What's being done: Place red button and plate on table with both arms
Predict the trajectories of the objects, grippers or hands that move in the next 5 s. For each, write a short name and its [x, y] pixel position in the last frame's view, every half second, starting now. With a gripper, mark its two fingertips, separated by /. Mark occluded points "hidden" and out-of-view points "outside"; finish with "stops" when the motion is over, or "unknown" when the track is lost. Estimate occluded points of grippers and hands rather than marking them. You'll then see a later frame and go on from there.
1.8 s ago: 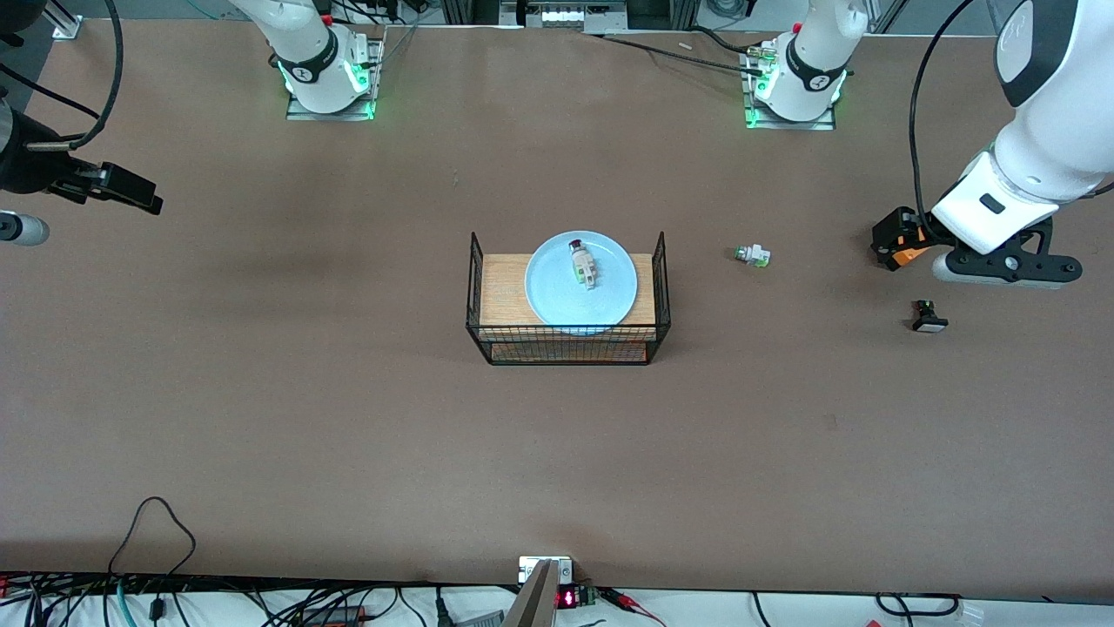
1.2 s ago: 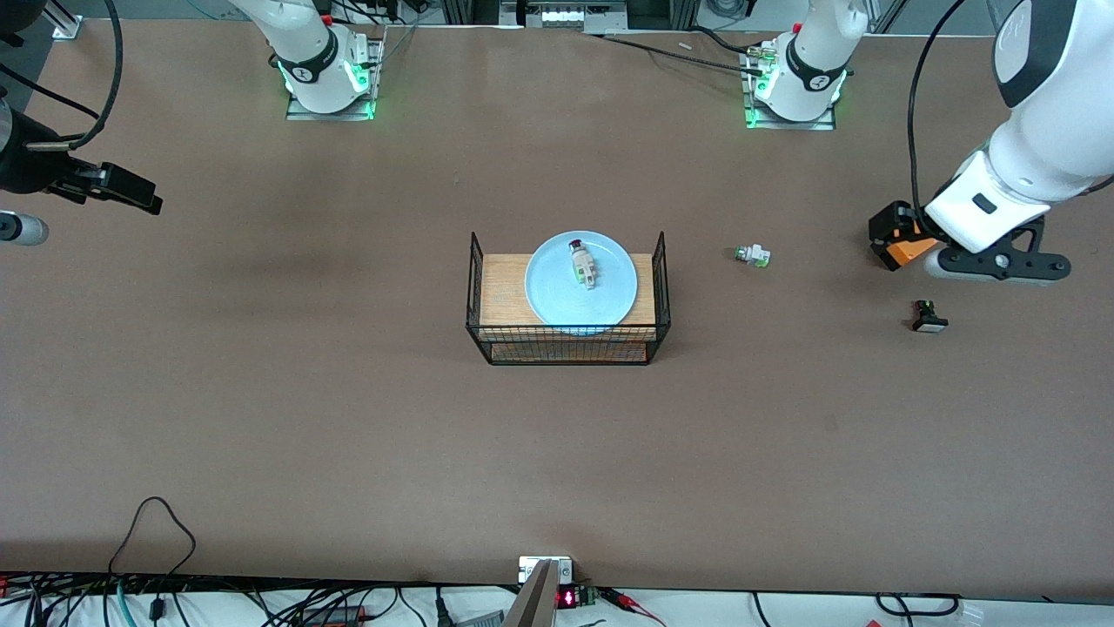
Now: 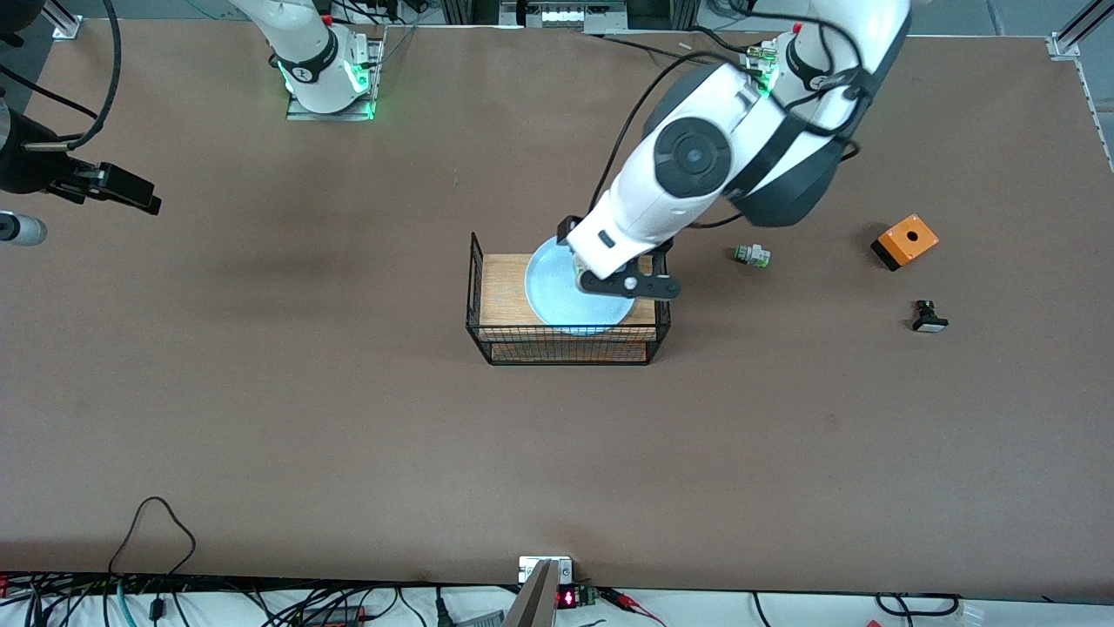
red button with white-green body: [583, 263] hidden hidden hidden hidden hidden [841, 336] [840, 339] stops
robot's left gripper: [574, 245]/[631, 251] [555, 265]/[607, 265] [568, 270]/[605, 269] [583, 276]/[602, 275] [689, 260]/[711, 258] [822, 300]/[843, 302] [825, 336]/[843, 339] [827, 345]/[843, 348] [816, 341]/[854, 349] [822, 321]/[874, 334] [838, 278]/[902, 292]
robot's right gripper: [86, 197]/[154, 208] [86, 197]/[154, 208] [86, 197]/[154, 208] [86, 197]/[154, 208] [86, 197]/[154, 208] [86, 197]/[154, 208] [85, 197]/[153, 208] [85, 197]/[152, 208] [153, 199]/[209, 215] [279, 213]/[331, 240] [422, 224]/[459, 265]

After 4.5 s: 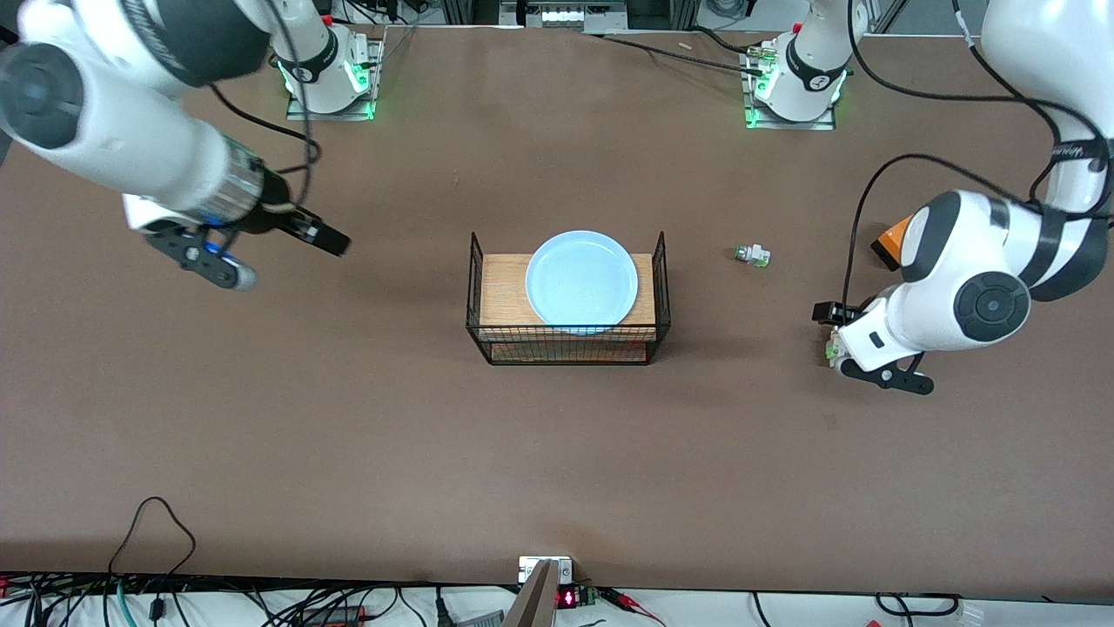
light blue plate: [581, 282] [581, 282] [581, 282] [581, 282] [581, 282] [581, 282] [587, 284] [574, 281] [552, 249] [514, 199] [421, 189]
robot's left gripper: [822, 318]/[875, 331] [840, 276]/[905, 289] [878, 267]/[947, 271] [855, 252]/[924, 259] stops
robot's right gripper: [289, 215]/[340, 244] [425, 224]/[462, 266] [469, 233]/[499, 276] [509, 238]/[535, 282] [528, 232]/[560, 271] [533, 242]/[557, 270] [541, 252]/[549, 261] [538, 245]/[540, 247] [520, 203]/[520, 204] [476, 151]/[477, 153] [373, 143]/[375, 144]

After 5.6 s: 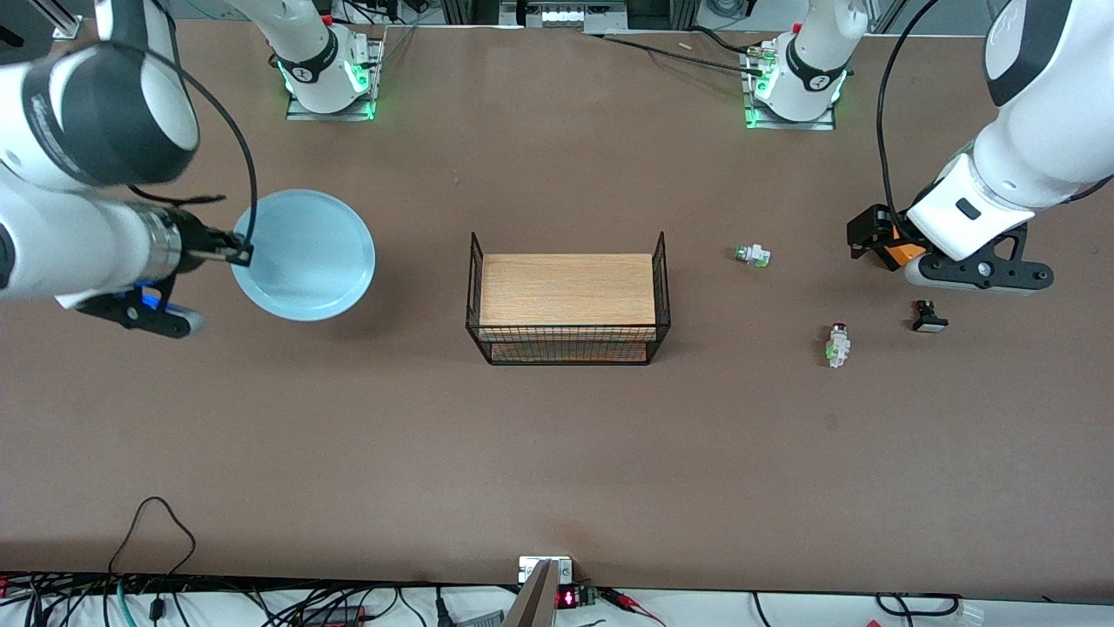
light blue plate: [303, 254] [314, 297] [316, 321] [296, 321] [298, 330] stops
robot's right gripper: [236, 238]/[238, 239] [250, 307]/[252, 308] [270, 319]/[271, 319] [234, 325]/[235, 325] [248, 339]/[249, 339] [249, 349]/[263, 346] [230, 358]/[275, 350] [238, 351]/[284, 340] [181, 325]/[235, 316] [137, 259]/[202, 266] [113, 197]/[187, 209]

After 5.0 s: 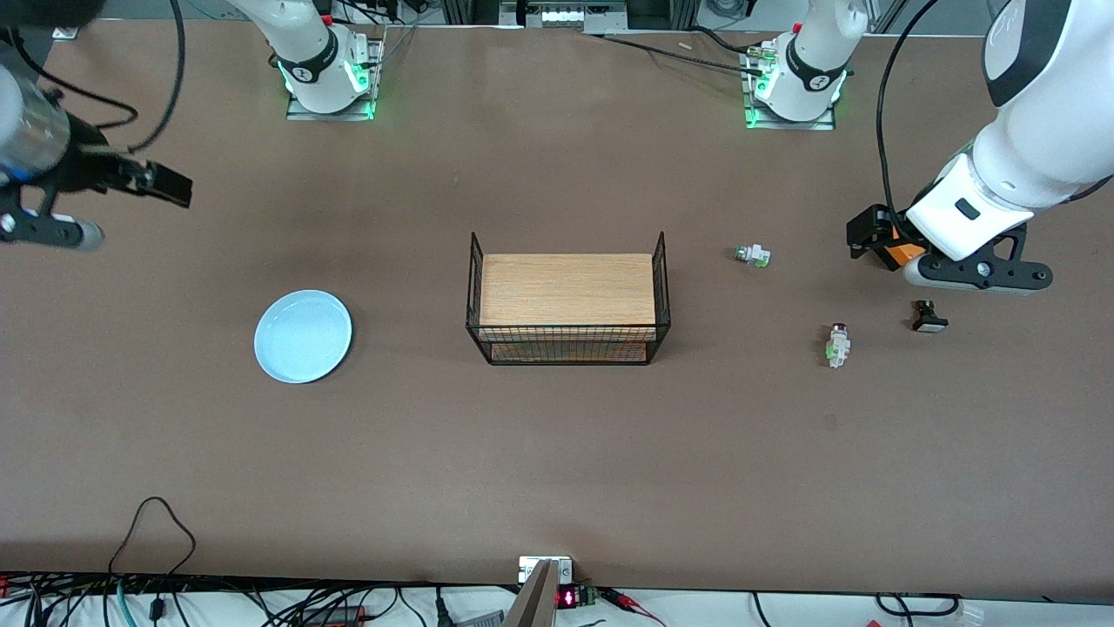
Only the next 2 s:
robot's left gripper: [854, 252]/[923, 259] [854, 252]/[923, 259] [858, 253]/[927, 259] [875, 258]/[944, 264] [885, 259]/[953, 265]
robot's right gripper: [110, 189]/[184, 202] [115, 163]/[185, 176] [106, 166]/[172, 177] [101, 164]/[168, 175] [74, 182]/[145, 195]

